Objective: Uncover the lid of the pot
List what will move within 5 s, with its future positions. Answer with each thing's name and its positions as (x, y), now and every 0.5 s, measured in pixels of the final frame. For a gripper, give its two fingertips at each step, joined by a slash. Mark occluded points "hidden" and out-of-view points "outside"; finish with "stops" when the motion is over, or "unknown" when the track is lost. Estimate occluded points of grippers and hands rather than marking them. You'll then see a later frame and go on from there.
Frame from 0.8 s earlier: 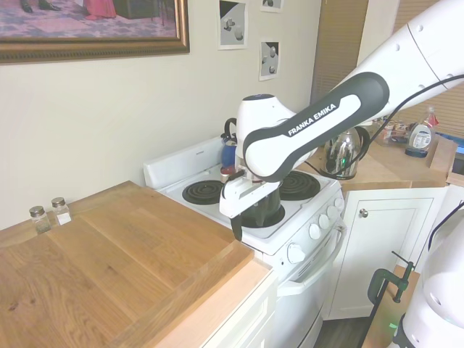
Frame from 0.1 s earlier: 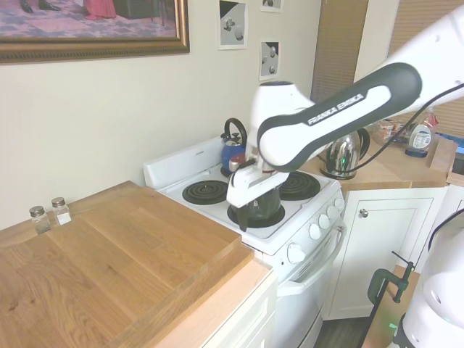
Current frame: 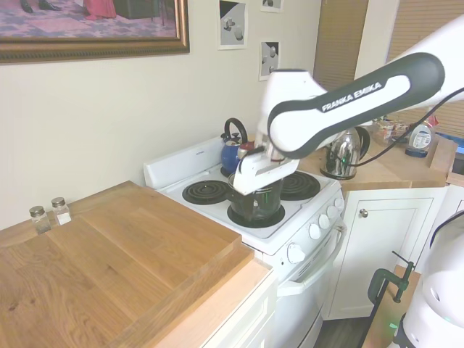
glass pot lid: (255, 179) (255, 179) (255, 179) (255, 179) (255, 179) (255, 178) (256, 175) (257, 172) (261, 163) (241, 165) (212, 199)
robot gripper: (249, 220)/(275, 207) (241, 173)/(269, 171) (238, 168)/(267, 167) (240, 169)/(264, 168) (244, 170)/(261, 169) (252, 168)/(258, 168) (255, 166)/(260, 166) (258, 164)/(263, 164) (260, 152)/(264, 152) (238, 152)/(242, 152) (207, 188)/(212, 186)

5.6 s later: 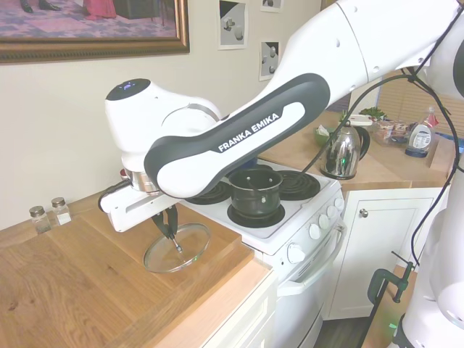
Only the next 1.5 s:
glass pot lid: (177, 248) (174, 255) (167, 258) (166, 258)
robot gripper: (170, 239)/(175, 235) (172, 247)/(176, 243) (169, 250)/(172, 245) (169, 249)/(172, 241)

